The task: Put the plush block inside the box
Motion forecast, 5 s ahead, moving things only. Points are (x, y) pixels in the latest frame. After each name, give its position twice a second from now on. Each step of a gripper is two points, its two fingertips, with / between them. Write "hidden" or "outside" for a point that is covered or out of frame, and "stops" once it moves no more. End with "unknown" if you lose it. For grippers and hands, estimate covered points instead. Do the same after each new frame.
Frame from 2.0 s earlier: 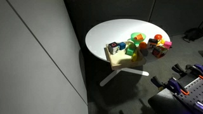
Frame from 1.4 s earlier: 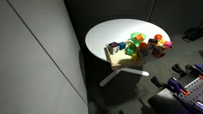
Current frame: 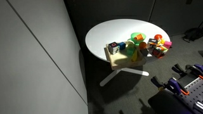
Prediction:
gripper: outside/(189, 4) (191, 11)/(179, 15) (191, 12)/(180, 16) (189, 18)/(178, 22) (182, 27)/(172, 31) (176, 33)/(166, 37) (171, 39)/(162, 43) (169, 44)/(160, 48) (168, 45)/(160, 49) (168, 46)/(159, 49) (165, 46)/(157, 50)

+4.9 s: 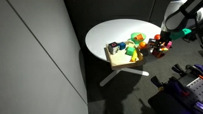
multicolored plush block: (160, 51) (160, 51) (160, 50) (158, 48) (155, 46) (151, 42) (144, 40) (140, 40) (138, 40) (137, 40) (135, 39)
black checkered plush cube: (152, 44) (152, 44) (152, 44) (151, 43) (150, 42) stops
gripper: (165, 46)/(157, 50) (164, 48)/(156, 52) (161, 48)/(157, 50) (158, 46)/(158, 46) (155, 44)/(155, 44) (151, 40)/(150, 40) (144, 37)/(143, 37) (138, 37)/(138, 37) (138, 37)/(138, 37) (138, 37)/(137, 37) (135, 36)/(135, 36)

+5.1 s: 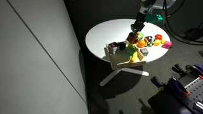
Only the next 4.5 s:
multicolored plush block: (134, 38) (129, 39) (126, 40) (121, 55) (121, 59) stops
gripper: (134, 35)/(133, 35) (129, 35)/(128, 35) (126, 37)/(126, 37) (127, 36)/(123, 38) (132, 32)/(125, 36) (138, 30)/(131, 34) (146, 25)/(139, 29) (152, 18)/(144, 22) (152, 12)/(144, 15) (155, 9)/(147, 12)

